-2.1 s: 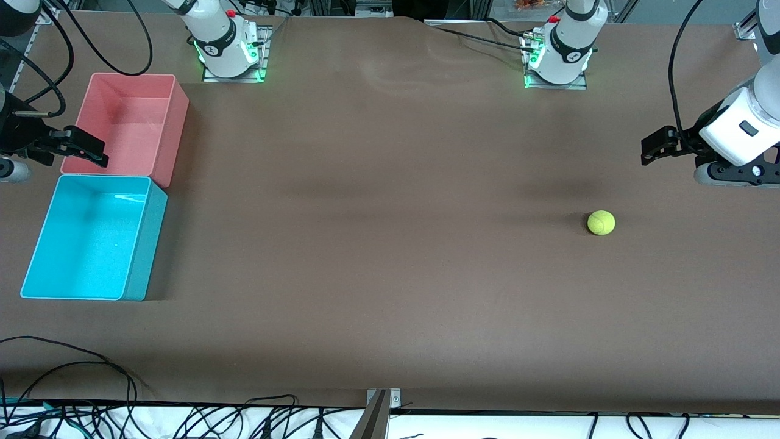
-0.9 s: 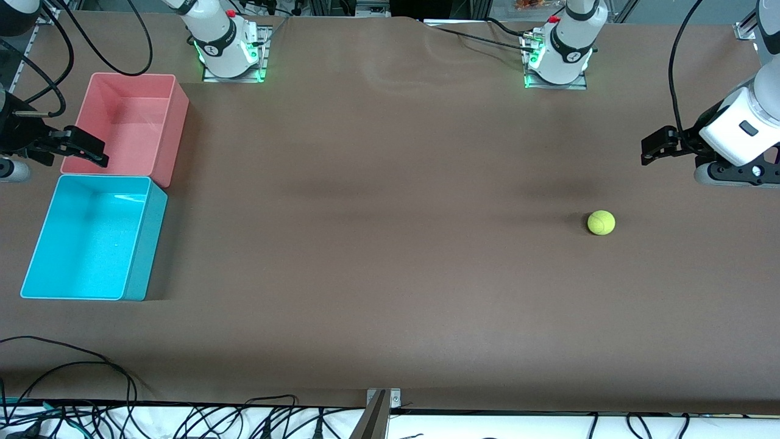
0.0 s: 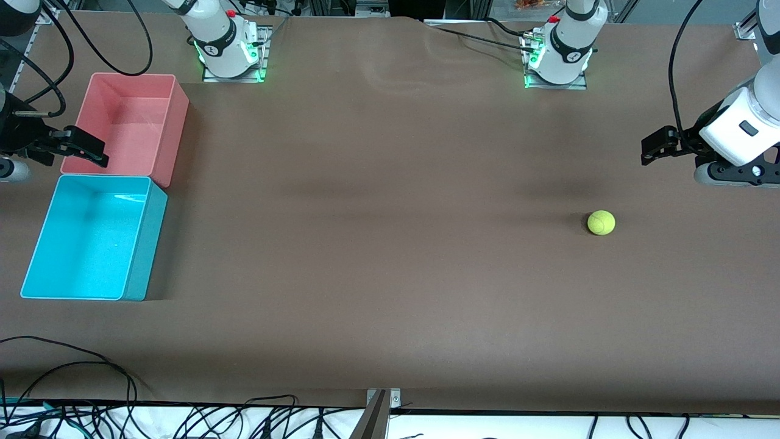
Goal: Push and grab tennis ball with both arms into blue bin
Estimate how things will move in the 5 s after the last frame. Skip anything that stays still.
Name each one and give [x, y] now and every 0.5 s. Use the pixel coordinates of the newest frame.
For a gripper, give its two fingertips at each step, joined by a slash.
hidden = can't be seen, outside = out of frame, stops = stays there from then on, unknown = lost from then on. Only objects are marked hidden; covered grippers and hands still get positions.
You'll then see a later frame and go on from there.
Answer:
robot's left gripper: [645, 160]/[695, 163] [645, 160]/[695, 163] [645, 160]/[695, 163] [645, 160]/[695, 163] [645, 160]/[695, 163] [645, 160]/[695, 163] [645, 160]/[695, 163] [645, 160]/[695, 163] [645, 160]/[694, 163] [644, 162]/[694, 164] [655, 168]/[675, 169]

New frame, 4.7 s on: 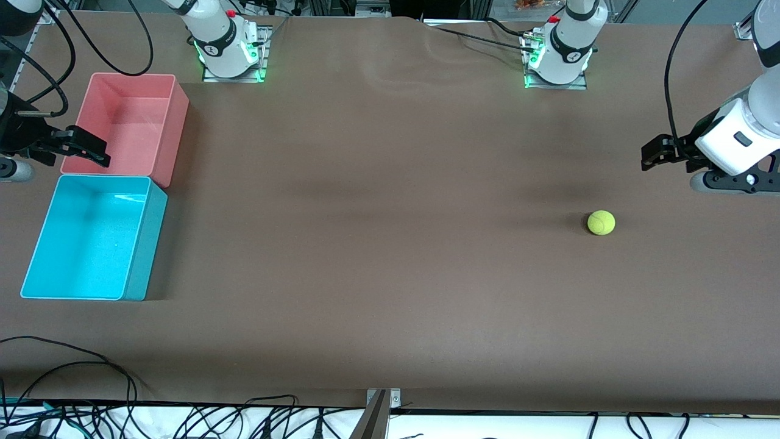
yellow tennis ball: [601, 222] [601, 222] [601, 222] [601, 222] [601, 222] [601, 222] [601, 222] [601, 222] [582, 224] [530, 227] [477, 224]
robot's left gripper: [644, 165]/[686, 167] [669, 169]/[675, 169] [702, 184]/[703, 184] [698, 210]/[698, 210] [679, 225]/[679, 224] [658, 223]/[658, 223] [637, 218]/[637, 217] [631, 218]/[631, 218] [610, 220]/[610, 220] [581, 219]/[581, 219] [608, 221]/[608, 221]

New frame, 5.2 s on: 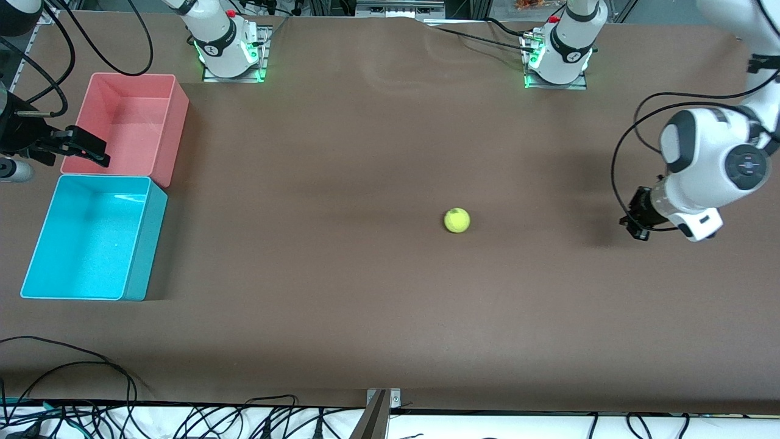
yellow tennis ball: [457, 221] [419, 206] [399, 192] [392, 184] [390, 180] [388, 176] [389, 174] [391, 173] [392, 174] [390, 175] [383, 178]
robot's left gripper: [623, 223]/[623, 223] [658, 223]/[658, 222] [682, 212]/[682, 212] [684, 200]/[685, 200] [670, 198]/[702, 198] [670, 198]/[718, 197] stops
robot's right gripper: [56, 161]/[106, 162] [75, 169]/[123, 169] [101, 170]/[149, 167] [193, 158]/[238, 152] [280, 161]/[321, 159] [339, 161]/[376, 161] [361, 175]/[394, 173] [369, 171]/[400, 168] [371, 173]/[401, 170] [374, 173]/[403, 169] [379, 174]/[399, 171]

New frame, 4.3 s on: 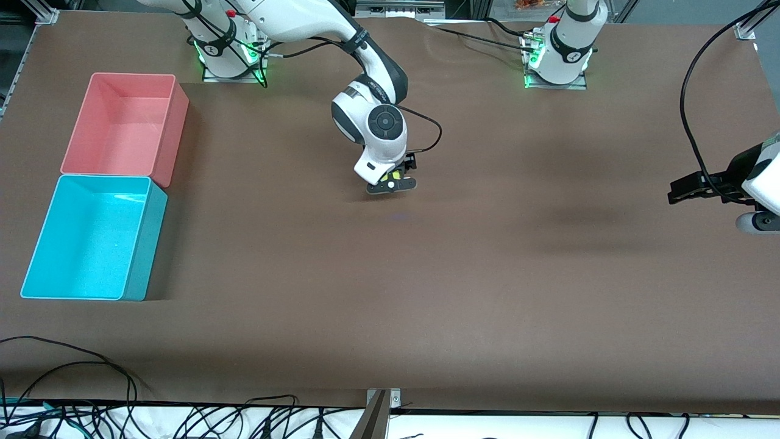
yellow tennis ball: [392, 174] [385, 177] [378, 180] [361, 187] [300, 210] [237, 211] [173, 213] [141, 212] [131, 210] [120, 208] [120, 209]
robot's right gripper: [373, 174]/[403, 170] [379, 173]/[400, 171] [378, 176]/[399, 174] [347, 188]/[370, 188] [282, 209]/[307, 206] [242, 209]/[268, 207] [173, 207]/[199, 206] [94, 205]/[120, 200] [99, 197]/[123, 193] [104, 201]/[128, 198] [109, 204]/[132, 202]

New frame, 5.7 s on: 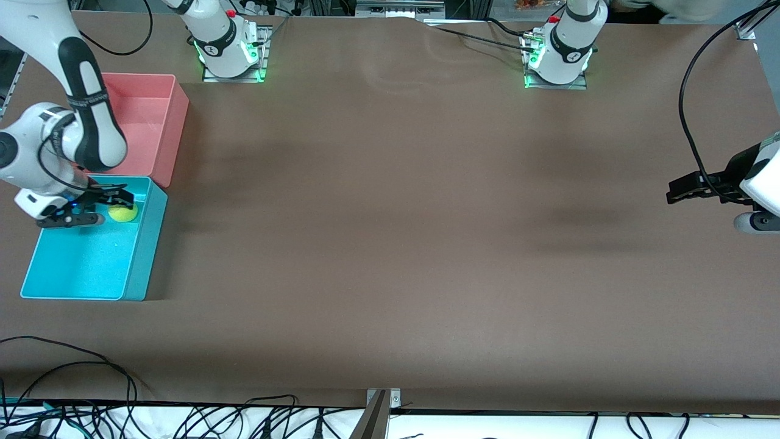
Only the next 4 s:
robot's right gripper: [94, 208]/[129, 206] [65, 199]/[102, 199] [58, 181]/[97, 184] [55, 163]/[104, 166] [40, 125]/[88, 129] [62, 137]/[108, 140] [68, 152]/[114, 154] stops

